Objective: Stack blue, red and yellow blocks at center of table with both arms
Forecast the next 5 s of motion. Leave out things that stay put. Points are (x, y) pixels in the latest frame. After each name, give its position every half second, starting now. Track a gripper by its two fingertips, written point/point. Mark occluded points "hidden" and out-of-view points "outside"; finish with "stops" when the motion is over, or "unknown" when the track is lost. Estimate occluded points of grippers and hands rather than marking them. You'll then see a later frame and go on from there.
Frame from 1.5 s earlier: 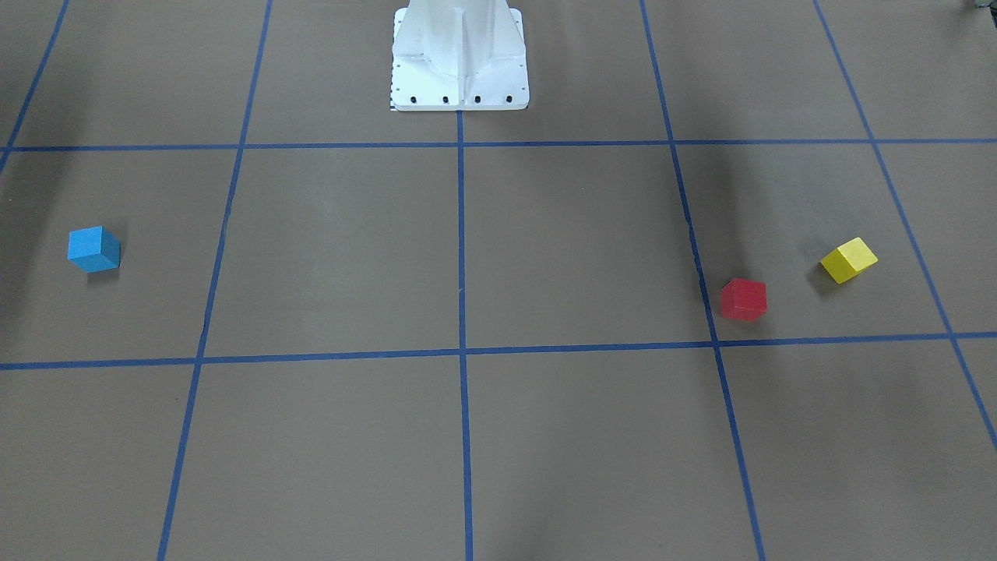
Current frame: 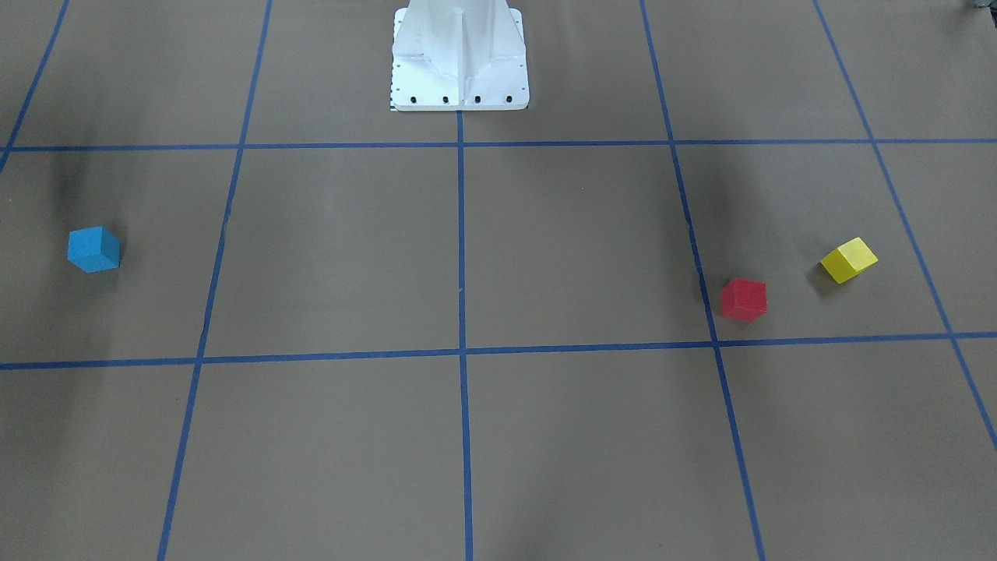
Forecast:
blue block: (94, 249) (94, 249) (94, 249) (94, 249) (106, 250) (183, 259) (299, 273) (414, 286) (442, 287) (455, 286) (467, 285)
robot's right gripper: outside (82, 240)/(19, 249) (108, 241)/(49, 252) (119, 242)/(65, 252) (122, 246)/(90, 254) (164, 262)/(131, 270) (278, 280)/(244, 284) (434, 287)/(401, 285) (479, 287)/(448, 285) (490, 285)/(451, 283) (478, 295)/(419, 291)

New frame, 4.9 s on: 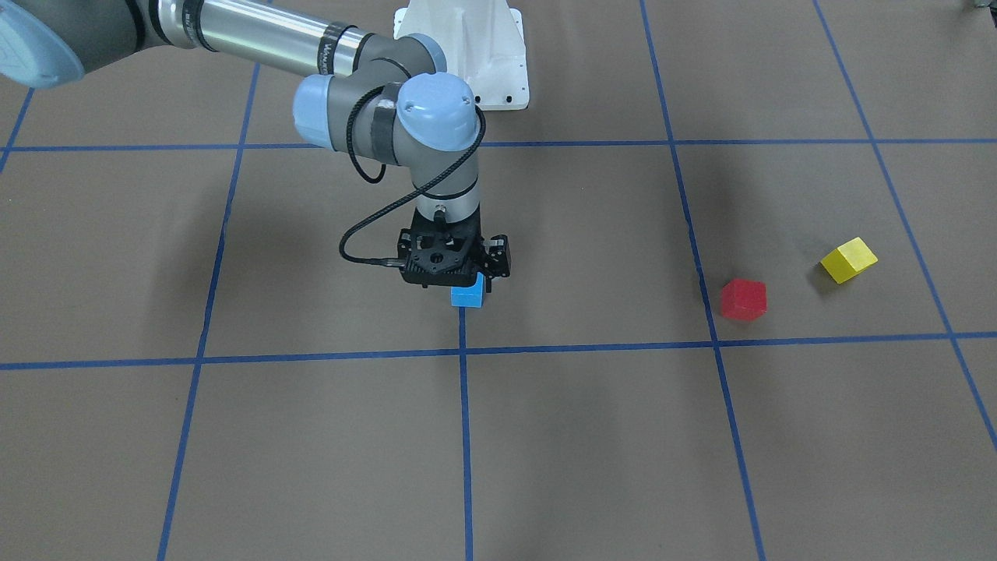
red block: (743, 299) (743, 299) (743, 299) (743, 299) (743, 299) (743, 299) (722, 297) (635, 286) (548, 275) (497, 268) (480, 264)
robot's left gripper: outside outside (908, 310)/(846, 283) (785, 315)/(729, 297) (775, 316)/(720, 301) (768, 318)/(723, 306) (748, 307)/(717, 298) (691, 299)/(656, 291) (562, 284)/(526, 279) (507, 277)/(473, 272) (492, 273)/(459, 268)
robot's right gripper: (487, 290)/(428, 286) (342, 351)/(269, 351) (66, 344)/outside outside outside outside outside outside outside stops

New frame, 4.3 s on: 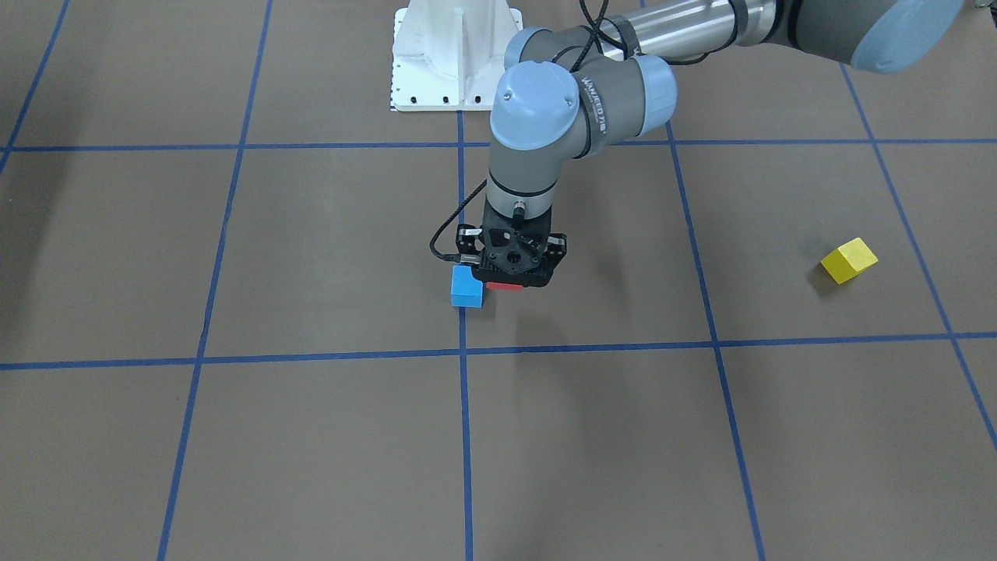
red block: (505, 270) (489, 266) (473, 262) (471, 265) (469, 268) stops
robot's left gripper: (523, 282)/(488, 278) (498, 271)/(465, 266) (490, 277)/(457, 272) (481, 280)/(448, 276) (483, 284)/(450, 279) (485, 286)/(452, 282) (485, 288)/(453, 284) (484, 287)/(451, 283) (483, 287)/(451, 282) (490, 286)/(444, 279) (499, 284)/(440, 275)

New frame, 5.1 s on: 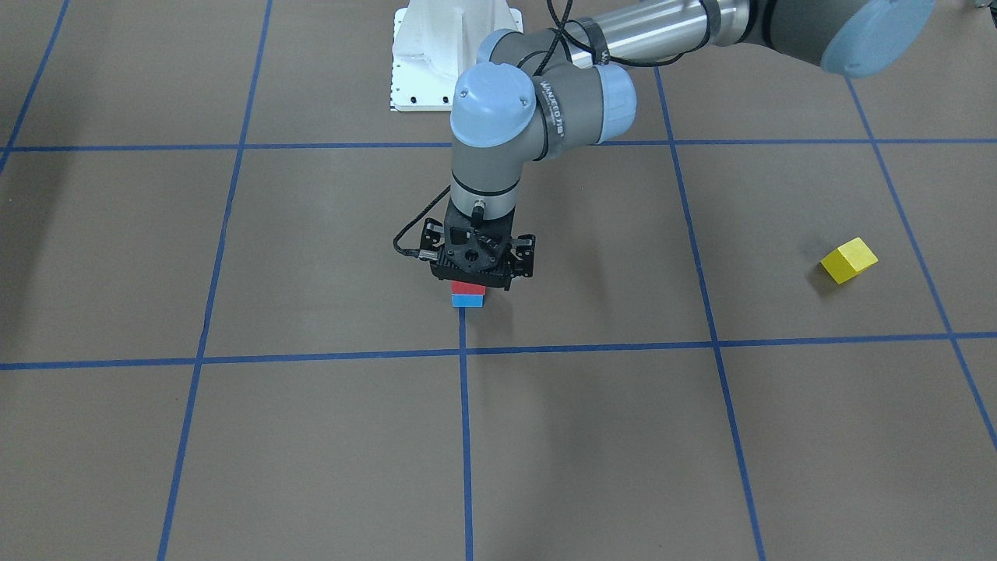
yellow block: (849, 260) (849, 260) (849, 260) (849, 260) (849, 260) (849, 261) (850, 262) (850, 263) (854, 267) (835, 276) (768, 290)
robot's left gripper: (504, 286)/(445, 276) (633, 303)/(573, 283) (798, 299)/(739, 270) (870, 270)/(818, 237) (890, 254)/(844, 218) (887, 268)/(844, 231) (885, 280)/(842, 244) (883, 289)/(841, 252) (877, 286)/(842, 256) (851, 279)/(825, 259) (797, 305)/(766, 289)

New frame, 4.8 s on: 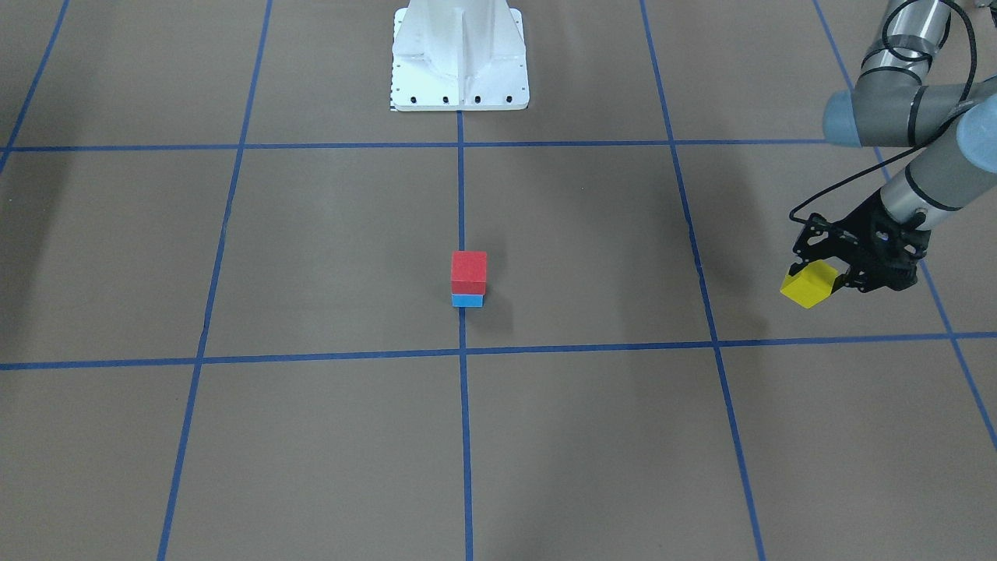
yellow block: (810, 284) (705, 301) (608, 291) (515, 265) (465, 252) (468, 254) stops
robot's left gripper: (823, 292)/(793, 274) (738, 313)/(704, 300) (597, 287)/(562, 279) (499, 255)/(463, 252) (482, 254)/(447, 251) (488, 257)/(453, 255) (490, 256)/(455, 255) (489, 256)/(454, 255) (491, 257)/(453, 257) (498, 252)/(437, 250) (534, 246)/(470, 238)

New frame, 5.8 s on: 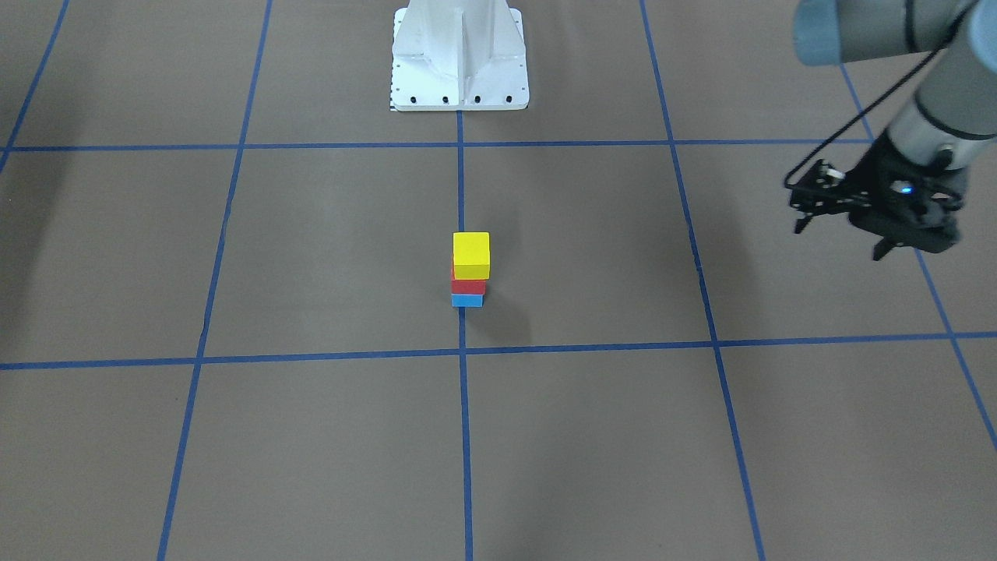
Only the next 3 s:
robot's left gripper: (871, 254)/(800, 230) outside/(976, 224) outside outside outside outside outside

